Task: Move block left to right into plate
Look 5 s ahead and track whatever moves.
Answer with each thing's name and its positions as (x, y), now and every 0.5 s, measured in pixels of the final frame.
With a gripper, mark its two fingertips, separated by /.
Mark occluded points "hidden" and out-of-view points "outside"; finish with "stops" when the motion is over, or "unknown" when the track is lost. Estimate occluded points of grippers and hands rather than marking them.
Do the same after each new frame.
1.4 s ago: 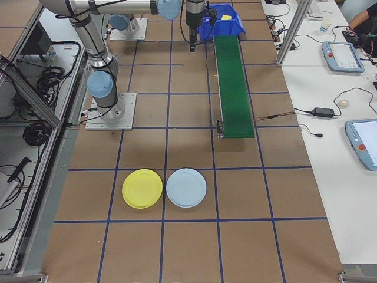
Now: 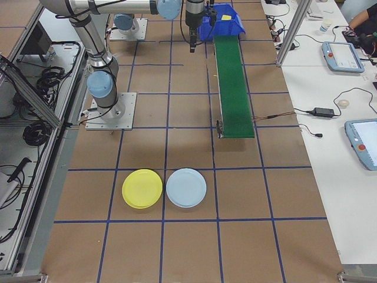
robot's left gripper: (213, 2)/(212, 9) (214, 9)/(213, 16) (212, 16)/(212, 23) (212, 20)/(212, 26) (214, 16)/(214, 22) (212, 19)/(212, 25) (212, 20)/(212, 25) (212, 20)/(212, 25) (210, 26)/(210, 27) (214, 13)/(214, 15) (219, 4)/(218, 6)

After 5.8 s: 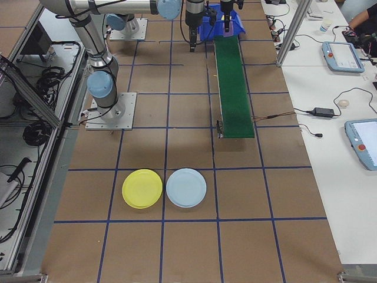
purple block: (228, 29) (229, 35) (229, 40) (230, 43) (230, 46) (231, 51) (232, 55) (232, 58) (232, 62) (233, 66) (233, 69)
yellow block: (226, 20) (226, 20) (226, 20) hidden hidden hidden hidden (226, 12) (221, 12) (217, 12) hidden
robot's left gripper: (228, 26)/(228, 32) (227, 29)/(226, 37) (227, 16)/(226, 24) (229, 6)/(228, 14) (229, 11)/(225, 18) (227, 18)/(224, 22) (227, 20)/(226, 23) (227, 5)/(226, 9) (219, 3)/(218, 7) (219, 14)/(219, 17) (225, 26)/(225, 30)
robot's right gripper: (192, 40)/(192, 52) (194, 42)/(195, 54) (195, 43)/(196, 55) (210, 47)/(211, 59) (226, 49)/(226, 62) (233, 54)/(232, 68) (235, 55)/(234, 69) (235, 56)/(234, 69) (235, 56)/(234, 69) (233, 58)/(232, 72) (233, 59)/(232, 72)

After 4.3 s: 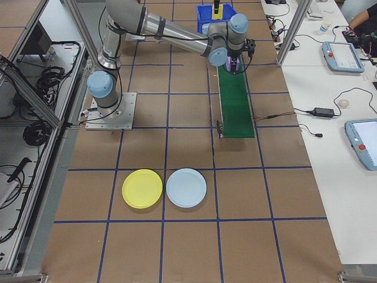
purple block: (233, 64) (233, 68) (234, 72) (236, 85) (238, 98) (220, 128) (190, 166) (184, 173) (181, 177) stops
yellow block: (217, 12) hidden hidden hidden hidden hidden (227, 48) (228, 51) (228, 54) hidden hidden
robot's left gripper: (217, 10)/(217, 14) (224, 24)/(224, 27) (225, 29)/(226, 35) (226, 31)/(226, 38) (222, 14)/(222, 21) outside outside outside stops
robot's right gripper: (233, 57)/(233, 71) (233, 58)/(232, 72) (233, 60)/(233, 73) (231, 73)/(233, 78) (237, 90)/(241, 94) (217, 131)/(221, 136) (186, 161)/(192, 172) (176, 169)/(184, 186) (188, 159)/(195, 176) (215, 116)/(223, 131) (228, 90)/(232, 104)

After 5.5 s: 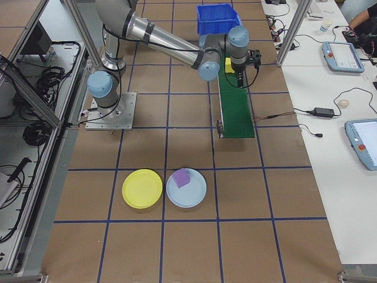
yellow block: (230, 65) (230, 69) (230, 73) (231, 76) (231, 80) (232, 84) (210, 116) (182, 150) (153, 176) (151, 186) (151, 186)
robot's right gripper: (239, 71)/(240, 86) (240, 69)/(239, 84) (238, 70)/(237, 84) (235, 68)/(234, 82) (231, 75)/(231, 79) (231, 82)/(233, 86) (213, 108)/(216, 112) (178, 153)/(180, 158) (150, 170)/(152, 183) (148, 171)/(151, 190) (153, 169)/(155, 188)

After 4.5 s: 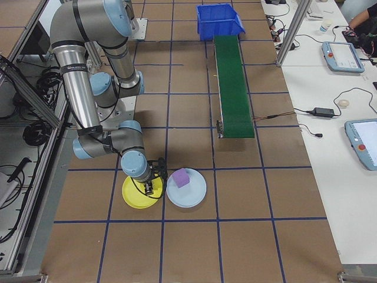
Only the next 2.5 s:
robot's right gripper: (148, 171)/(151, 190) (153, 169)/(154, 188) (186, 134)/(189, 151) (205, 82)/(207, 98) (205, 47)/(205, 61) (200, 35)/(199, 48)

